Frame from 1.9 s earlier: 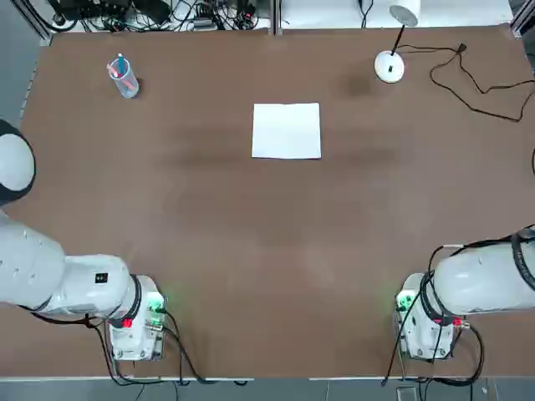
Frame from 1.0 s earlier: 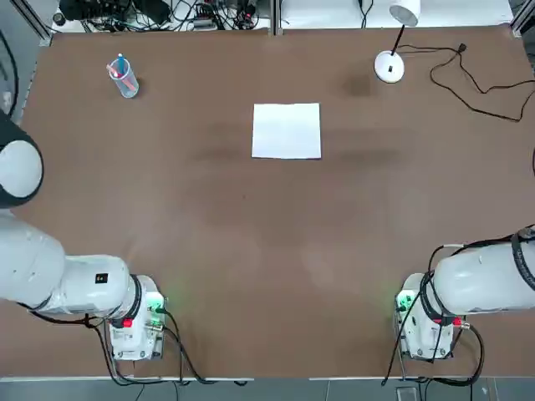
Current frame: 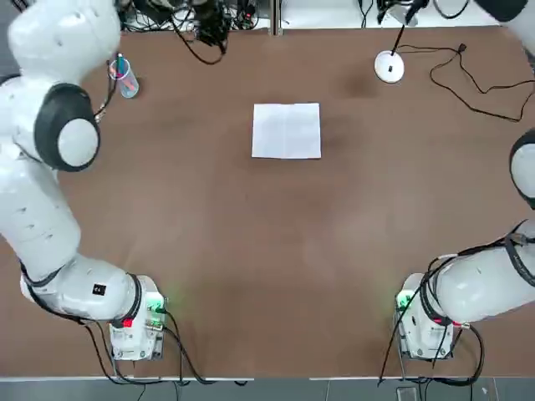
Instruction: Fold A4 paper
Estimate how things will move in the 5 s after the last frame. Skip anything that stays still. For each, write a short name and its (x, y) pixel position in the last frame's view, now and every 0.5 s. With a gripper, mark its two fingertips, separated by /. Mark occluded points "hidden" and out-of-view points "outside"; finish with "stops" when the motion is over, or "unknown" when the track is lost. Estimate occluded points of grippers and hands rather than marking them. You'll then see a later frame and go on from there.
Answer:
left gripper: (222, 52)/(225, 50) (247, 77)/(251, 75) (252, 91)/(256, 89) (257, 105)/(261, 103) (259, 112)/(262, 110) stops
right gripper: (379, 23)/(406, 23) (356, 44)/(381, 45) (349, 66)/(367, 67) (342, 88)/(353, 89) (339, 99)/(344, 99) (338, 104)/(341, 105) (333, 113)/(335, 114) (328, 124)/(330, 125) (324, 126)/(327, 127) (323, 129)/(325, 131) (321, 129)/(323, 131)

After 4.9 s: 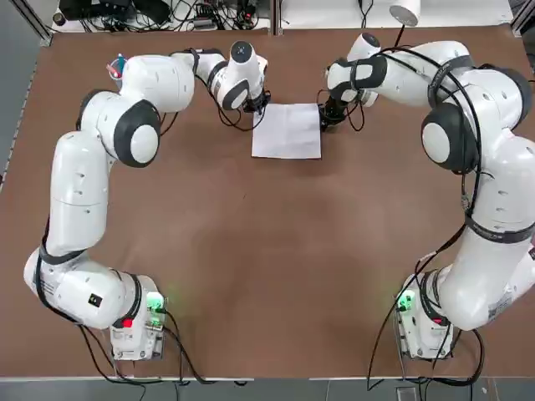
right gripper: (321, 129)/(324, 131) (320, 128)/(322, 131) (319, 128)/(322, 130) (319, 126)/(320, 127) (317, 123)/(319, 124) (316, 119)/(317, 121) (314, 116)/(316, 118) (312, 113)/(314, 115) (309, 111)/(311, 112) (305, 107)/(307, 109) (301, 106)/(303, 107)

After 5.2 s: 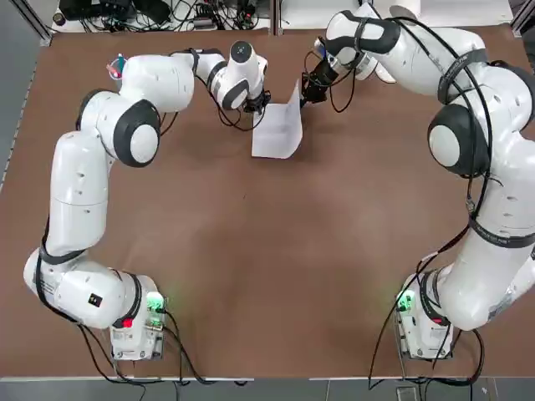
left gripper: (259, 114)/(262, 113) (259, 114)/(262, 113) (259, 114)/(262, 113) (259, 114)/(262, 113) (259, 114)/(262, 113) (258, 114)/(262, 112) (252, 106)/(256, 104) (244, 95)/(247, 94) (238, 89)/(242, 88) (230, 80)/(234, 78) (211, 61)/(219, 57)
right gripper: (299, 106)/(301, 108) (296, 108)/(297, 109) (291, 109)/(293, 111) (286, 112)/(288, 114) (283, 117)/(285, 119) (281, 119)/(283, 120) (280, 121)/(283, 123) (279, 125)/(282, 127) (278, 131)/(280, 133) (276, 131)/(279, 133) (274, 134)/(277, 136)

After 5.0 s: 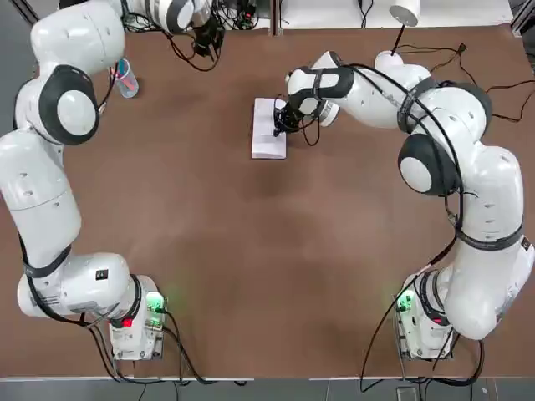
left gripper: (211, 61)/(219, 57) (199, 53)/(215, 42) (192, 51)/(210, 39) (186, 48)/(206, 35) (172, 43)/(193, 30) (146, 33)/(167, 22) outside outside outside outside outside
right gripper: (274, 134)/(277, 136) (280, 141)/(282, 142) (279, 142)/(282, 144) (279, 144)/(281, 145) (279, 142)/(281, 144) (280, 136)/(282, 138) (278, 131)/(281, 133) (279, 123)/(282, 125) (280, 116)/(283, 118) (280, 110)/(282, 111) (282, 98)/(285, 100)

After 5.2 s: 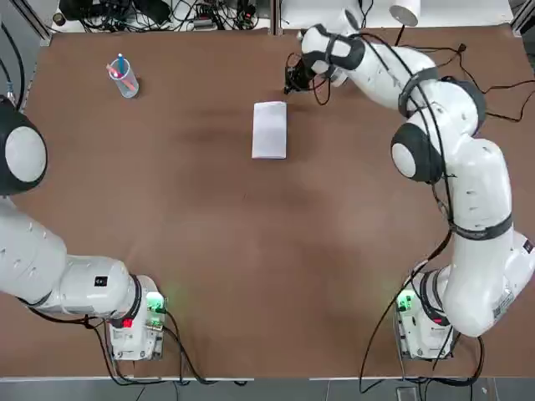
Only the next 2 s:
right gripper: (284, 93)/(287, 94) (323, 73)/(333, 74) (374, 53)/(394, 52) (437, 33)/(467, 33) (470, 23)/(503, 24)

